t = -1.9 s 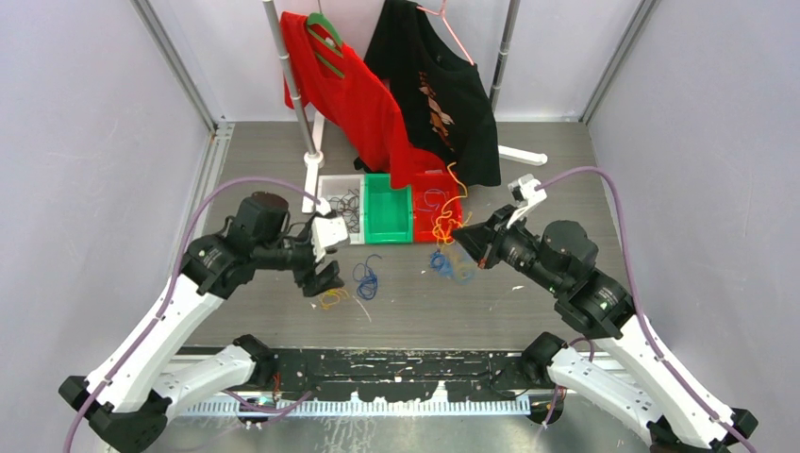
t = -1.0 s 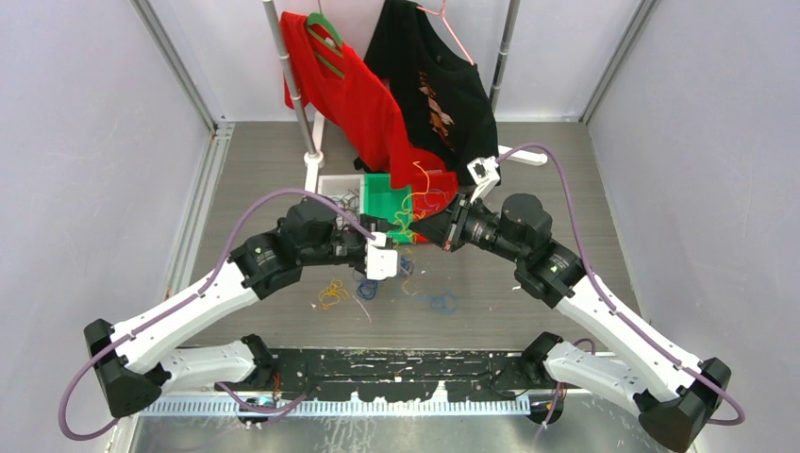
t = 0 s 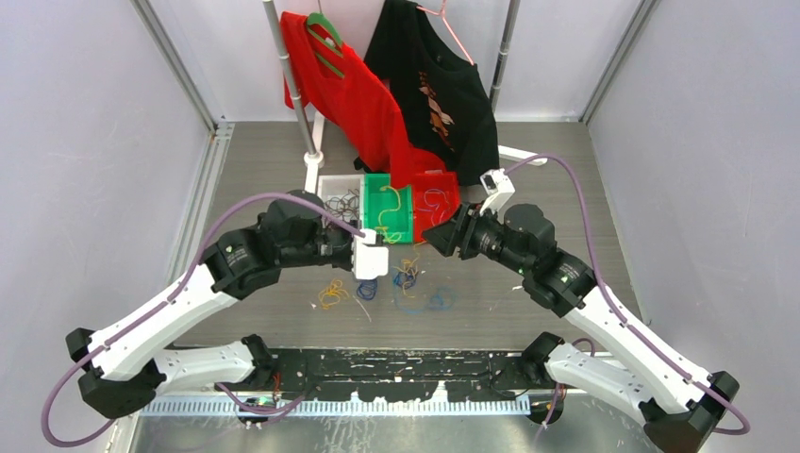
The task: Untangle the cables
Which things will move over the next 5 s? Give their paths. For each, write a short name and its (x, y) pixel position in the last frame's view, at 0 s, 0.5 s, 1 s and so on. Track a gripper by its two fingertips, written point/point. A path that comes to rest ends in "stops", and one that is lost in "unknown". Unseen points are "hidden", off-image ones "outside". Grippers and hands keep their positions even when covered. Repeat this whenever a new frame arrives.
yellow cable: (389, 215) (383, 192) (347, 166) (271, 141) (235, 143) (283, 151) (393, 162) (393, 176) (390, 191) (388, 208) (388, 218)
yellow cable: (409, 268) (403, 257) (402, 255) (415, 239) (440, 245) (450, 254) stops
light blue cable: (428, 302) (430, 302) (411, 311) (414, 306) stops
dark blue cable: (402, 279) (395, 280) (376, 281) (395, 266) (406, 265) stops
robot's left gripper: (384, 239)/(384, 241) (378, 209)/(378, 211) (353, 181)/(353, 183) (265, 149)/(267, 151) (204, 110)/(206, 112) (333, 156)/(334, 159) (399, 152)/(399, 154) (397, 156)/(397, 157) (398, 117)/(398, 119) (392, 185)/(392, 186) (402, 193)/(403, 194)
robot's right gripper: (423, 232)/(438, 230) (436, 246)/(447, 244) (454, 260)/(456, 260) (488, 252)/(489, 253) (503, 252)/(504, 252) (447, 255)/(448, 255) (468, 270)/(469, 270) (473, 261)/(473, 262) stops

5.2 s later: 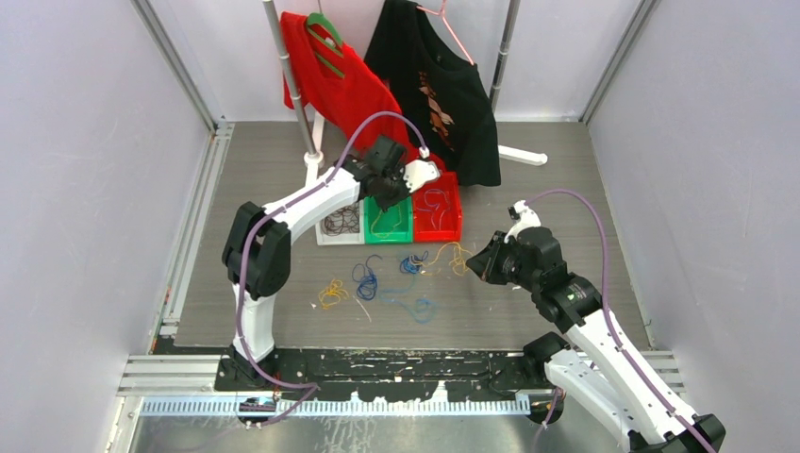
yellow cable: (450, 258) (450, 258) (450, 258) (444, 251) (434, 246) (424, 242) (418, 226) (413, 210) (409, 202) (405, 186) (400, 172)
dark blue cable: (411, 264) (411, 264) (411, 264) (411, 264) (410, 265) (408, 266) (401, 266) (394, 265) (392, 263) (397, 270) (409, 282)
robot's left gripper: (394, 202)/(395, 203) (397, 193)/(397, 194) (391, 193)/(394, 210) (387, 182)/(390, 213) (418, 223)/(418, 257) (428, 222)/(428, 246) (425, 222)/(425, 224) (416, 193)/(416, 195) (414, 194)/(414, 196) (408, 172)/(408, 174) (390, 106)/(391, 107)
robot's right gripper: (468, 262)/(469, 262) (468, 262)/(469, 262) (468, 263)/(469, 263) (467, 260)/(468, 260) (447, 245)/(447, 245) (434, 246)/(434, 246) (433, 236)/(446, 231) (430, 234)/(451, 225) (379, 252)/(400, 234) (387, 257)/(394, 254) (407, 276)/(413, 275)

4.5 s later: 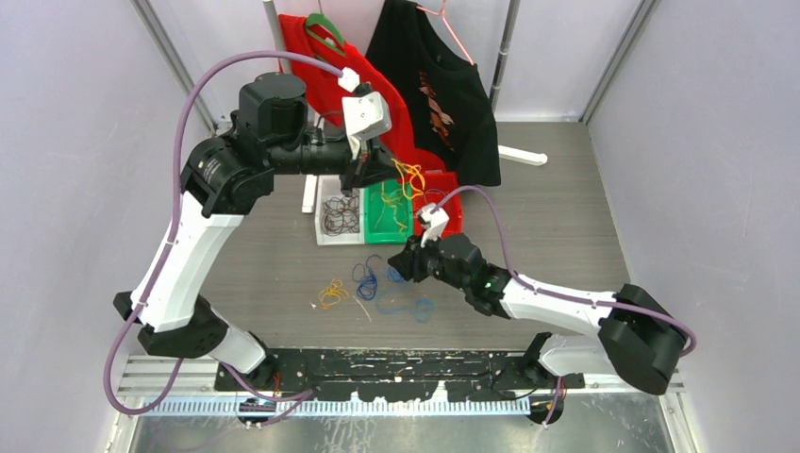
yellow cable: (405, 185) (400, 171) (399, 170) (402, 184) (398, 194) (393, 202) stops
dark blue cable: (398, 272) (409, 282) (420, 293) (430, 310) (436, 324) stops
robot's left gripper: (407, 169)/(407, 171) (390, 106)/(391, 108) (397, 161)/(397, 163) (400, 159)/(401, 160) (397, 181)/(398, 182) (389, 192)/(390, 193) (385, 202)/(391, 211) (389, 190)/(402, 218) (332, 237)/(340, 266) (324, 290)/(326, 305) (327, 287)/(328, 288)
robot's right gripper: (389, 259)/(395, 256) (407, 277)/(414, 275) (415, 276)/(425, 275) (426, 277)/(437, 276) (429, 278)/(441, 278) (430, 277)/(442, 277) (431, 275)/(442, 275) (432, 272)/(444, 272) (420, 266)/(438, 264) (427, 262)/(441, 261) (426, 261)/(441, 260)

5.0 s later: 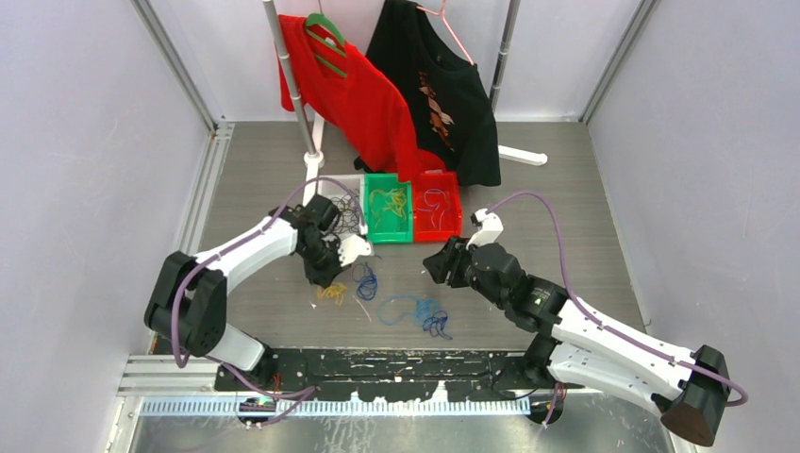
yellow cable: (331, 292) (342, 270) (352, 254) (360, 245) (360, 232) (386, 207) (389, 213) (391, 218) (391, 218) hidden (391, 218)
robot's left gripper: (327, 285)/(328, 286) (340, 254)/(340, 255) (353, 249)/(353, 250) (352, 241)/(352, 242) (348, 223)/(348, 224) (374, 202)/(374, 203) (384, 192)/(385, 193) (380, 180)/(394, 202) (381, 207)/(392, 230) (383, 286)/(386, 307) (394, 296)/(396, 311)
robot's right gripper: (425, 261)/(441, 260) (381, 245)/(404, 239) (353, 250)/(366, 241) (370, 241)/(374, 239) (392, 251)/(407, 243) (421, 237)/(445, 231) (444, 236)/(469, 235) (444, 240)/(469, 238) (431, 260)/(457, 258) (450, 259)/(470, 261) (468, 251)/(486, 255)

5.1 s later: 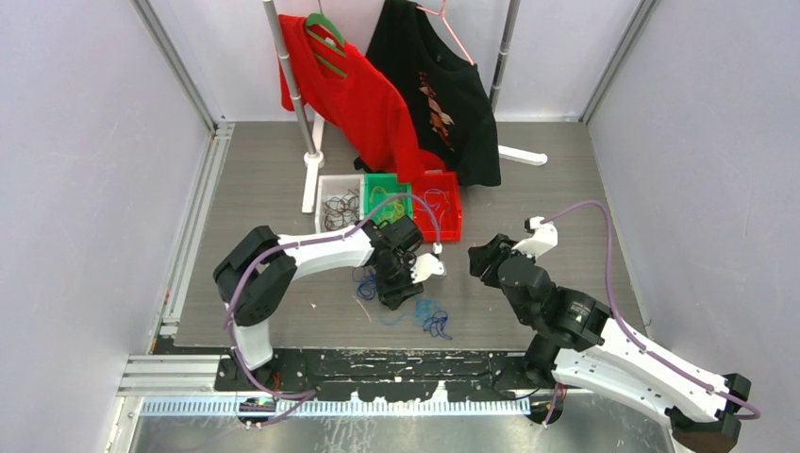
light blue cable: (410, 309) (408, 312) (392, 279) (390, 274) (394, 277) (392, 272) (387, 261) (380, 261) (379, 239) (372, 186) (375, 187)
dark blue cable: (436, 324) (433, 327) (408, 302) (401, 292) (401, 292) (401, 292) (397, 272) (396, 284) (392, 267) (424, 200) (431, 224)
robot's left gripper: (394, 296)/(396, 309) (389, 289)/(389, 290) (390, 245)/(390, 246) (373, 251)/(377, 261) (379, 243)/(393, 253) (386, 250)/(390, 253) (396, 227)/(397, 228) (392, 230)/(392, 230) (389, 216)/(389, 217) (372, 167)/(372, 169) (377, 166)/(378, 168)
robot's right gripper: (470, 249)/(488, 254) (470, 247)/(489, 252) (414, 254)/(443, 247) (405, 256)/(431, 248) (435, 252)/(460, 250) (439, 253)/(461, 252) (415, 251)/(443, 245) (384, 242)/(410, 233) (381, 248)/(399, 242) (393, 269)/(409, 268) (406, 255)/(427, 252)

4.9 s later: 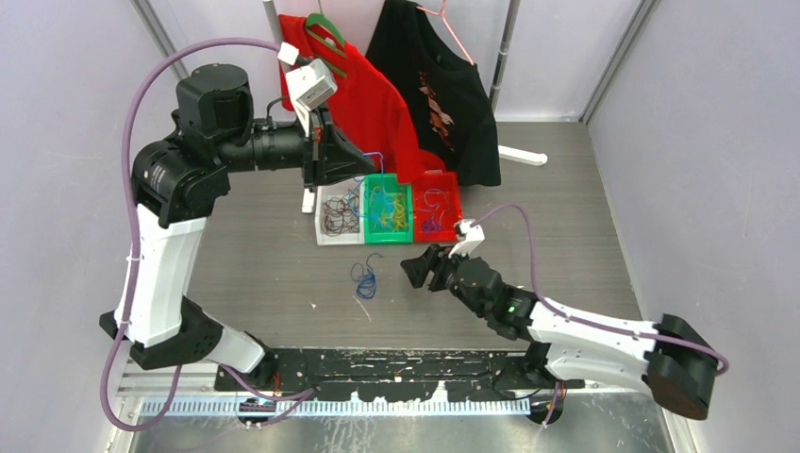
light blue cable: (370, 188) (403, 184) (426, 184) (434, 192) (434, 202) (434, 210) (434, 203) (434, 200) (434, 200) (434, 200) hidden
dark blue cable: (366, 279) (366, 279) (366, 279) (366, 279) (366, 279) (366, 279) (366, 279) (366, 279) (366, 279) (357, 284) (353, 269)
red shirt on green hanger: (355, 96) (355, 96) (355, 96) (353, 95) (349, 92) (348, 91) (351, 95) (338, 124) (346, 125) stops
robot's left gripper: (375, 164)/(376, 165) (395, 167)/(396, 169) (433, 159)/(434, 160) (447, 168)/(448, 169) (442, 186)/(443, 187) (429, 185)/(447, 205) (423, 160)/(443, 183) (315, 195)/(338, 215) (297, 215)/(317, 235) (303, 228)/(318, 248) (326, 229)/(337, 247)
robot's right gripper: (403, 262)/(424, 259) (440, 230)/(463, 232) (485, 220)/(505, 228) (494, 225)/(512, 233) (495, 228)/(513, 235) (493, 229)/(511, 236) (480, 231)/(502, 236) (378, 263)/(398, 257) (345, 272)/(358, 264) (351, 257)/(351, 257) (345, 224)/(345, 224)

